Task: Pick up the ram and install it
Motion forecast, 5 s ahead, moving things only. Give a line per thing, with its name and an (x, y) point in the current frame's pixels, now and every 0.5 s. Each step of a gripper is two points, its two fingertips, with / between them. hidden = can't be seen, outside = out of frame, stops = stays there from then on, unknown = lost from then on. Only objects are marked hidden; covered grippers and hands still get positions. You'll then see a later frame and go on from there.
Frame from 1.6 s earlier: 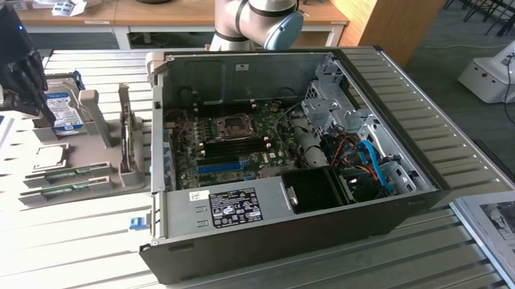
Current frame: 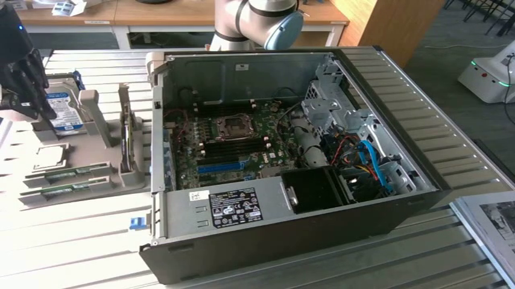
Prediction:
black robot gripper: (53, 130)/(56, 117) (53, 131)/(56, 118) (53, 132)/(56, 119) (53, 133)/(55, 120) (52, 135)/(54, 122) (52, 136)/(54, 123) (52, 136)/(54, 123) (52, 137)/(55, 124) (53, 138)/(56, 125) (55, 140)/(56, 127) (57, 143)/(57, 130)

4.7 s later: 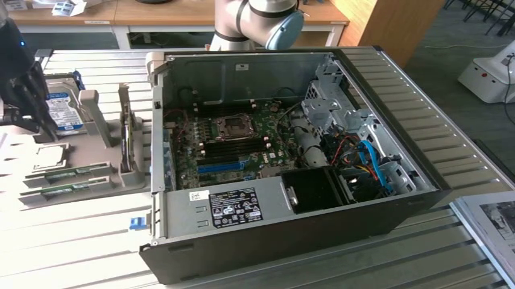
black robot gripper: (56, 141)/(57, 128) (57, 143)/(58, 130) (58, 145)/(60, 132) (59, 146)/(60, 134) (59, 148)/(61, 135) (60, 149)/(62, 136) (62, 151)/(63, 139) (63, 153)/(64, 140) (64, 156)/(66, 143) (66, 159)/(67, 145) (66, 160)/(68, 146)

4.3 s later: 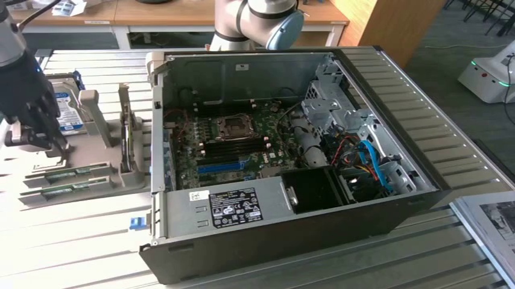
black robot gripper: (65, 158)/(67, 144) (66, 159)/(68, 146) (67, 161)/(68, 147) (67, 162)/(69, 148) (68, 164)/(70, 149) (69, 165)/(71, 150) (70, 166)/(71, 151) (71, 167)/(72, 152) (72, 168)/(73, 153) (73, 170)/(74, 154) (75, 171)/(75, 156)

